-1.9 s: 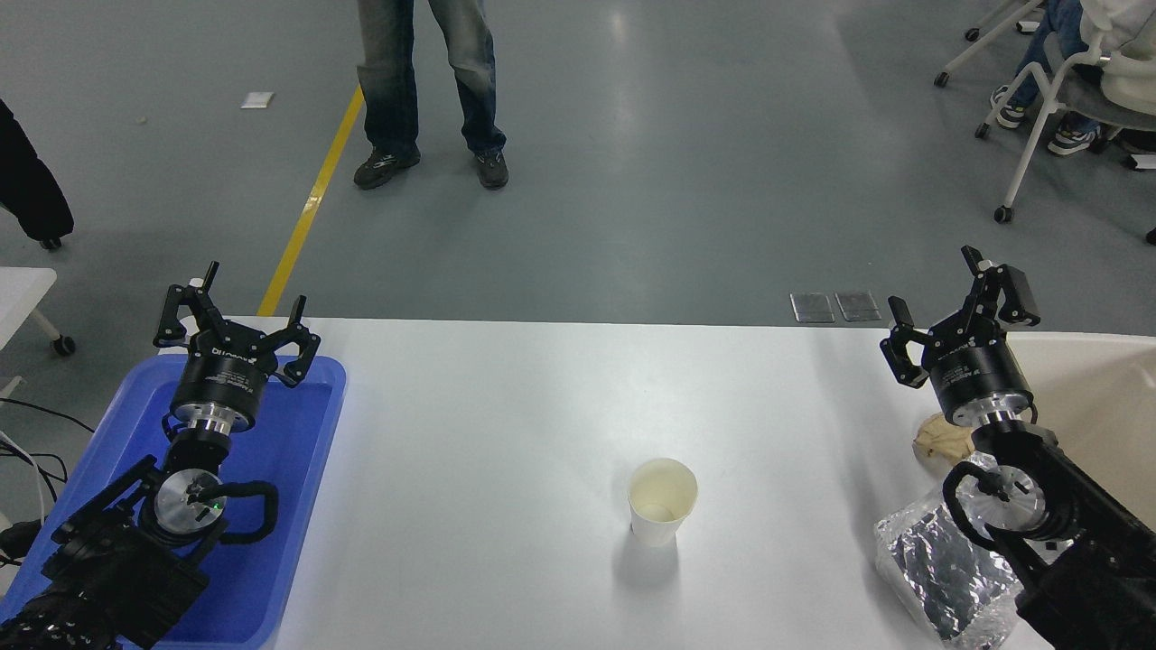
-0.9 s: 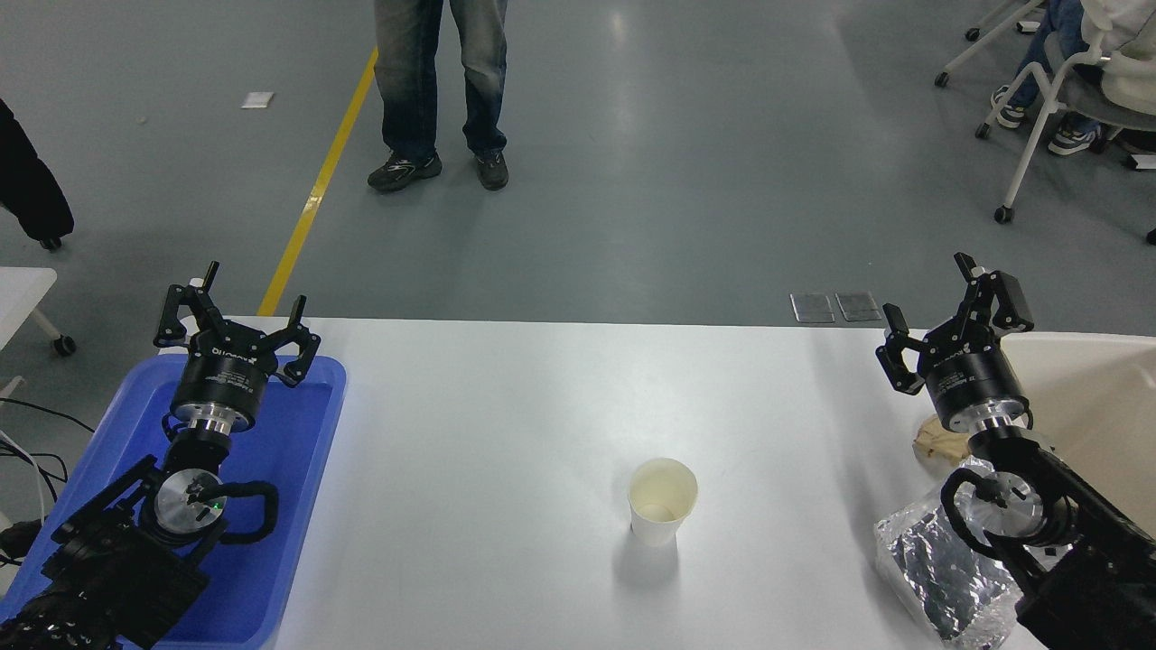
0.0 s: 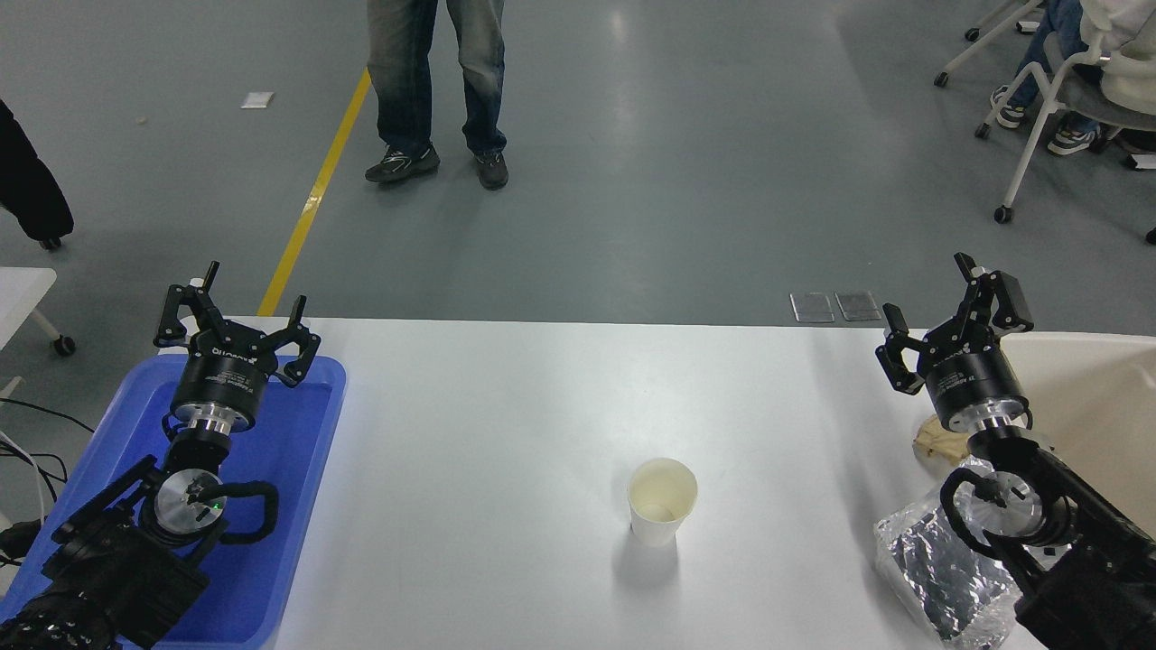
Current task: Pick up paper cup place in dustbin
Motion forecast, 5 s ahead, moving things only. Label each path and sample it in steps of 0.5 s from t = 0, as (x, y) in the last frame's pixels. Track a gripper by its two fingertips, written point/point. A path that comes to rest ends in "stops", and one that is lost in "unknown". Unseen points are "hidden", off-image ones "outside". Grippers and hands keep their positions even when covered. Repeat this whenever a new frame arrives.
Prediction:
robot's right gripper: (951, 253)/(885, 300) (1001, 204)/(938, 259) (999, 139)/(986, 209) (948, 157)/(993, 210) (908, 178)/(984, 216) (852, 203)/(938, 234) (802, 289)/(886, 313) (721, 421)/(795, 430) (682, 474)/(749, 475) (658, 486)/(721, 491) (670, 493)/(718, 495)

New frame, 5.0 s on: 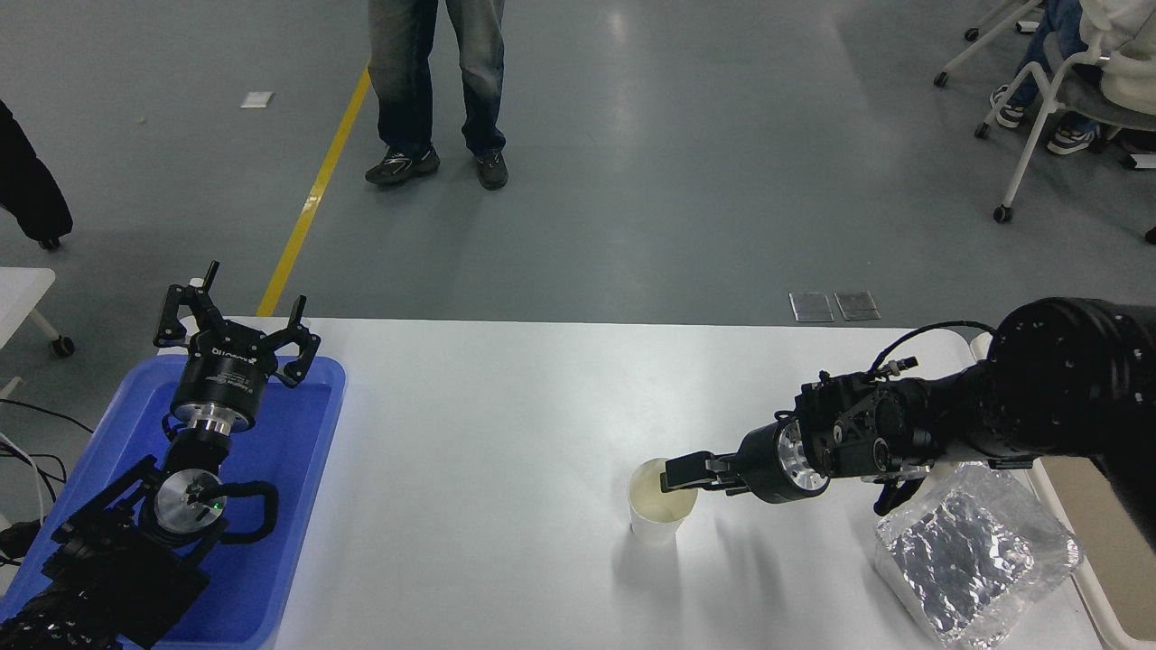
white paper cup: (661, 500) (666, 500) (670, 486) (725, 373) (779, 274) (831, 238) (957, 261) (1080, 344) hidden (1142, 484) (1140, 489)
robot's right gripper: (671, 494)/(717, 495) (692, 495)/(692, 495) (695, 483)/(695, 483) (743, 383)/(743, 383) (824, 253)/(824, 253) (851, 231)/(851, 231) (991, 262)/(991, 262) (1113, 345)/(1113, 345) outside outside outside

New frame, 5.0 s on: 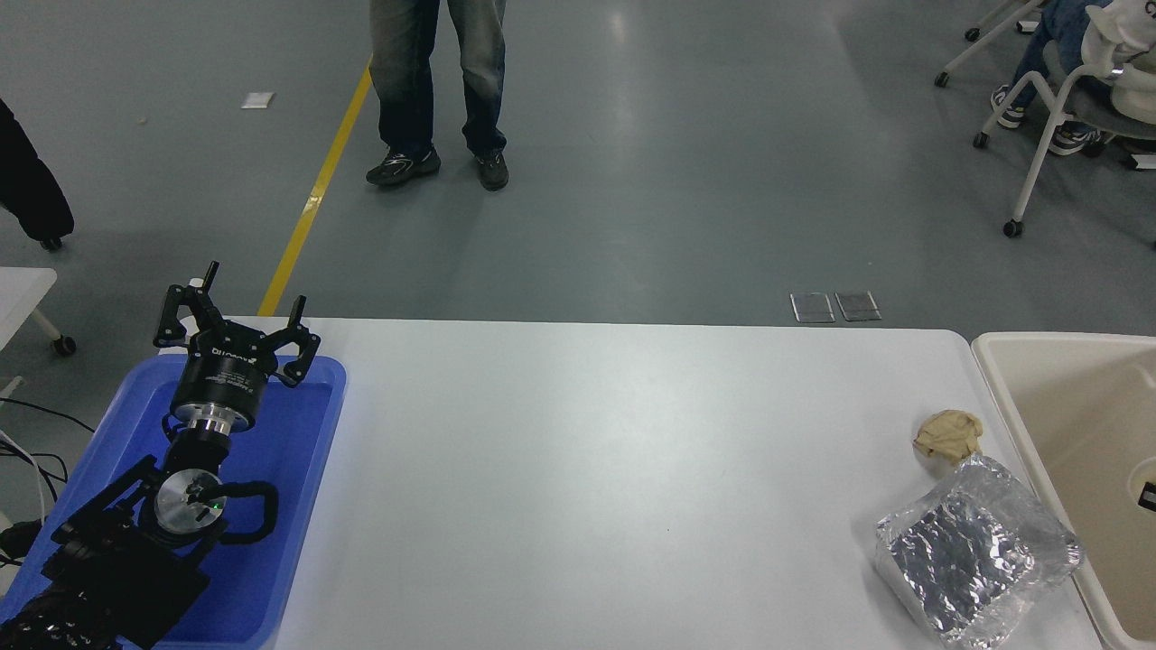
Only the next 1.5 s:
robot's right gripper: outside outside (1102, 301)/outside (993, 219)/(1080, 239)

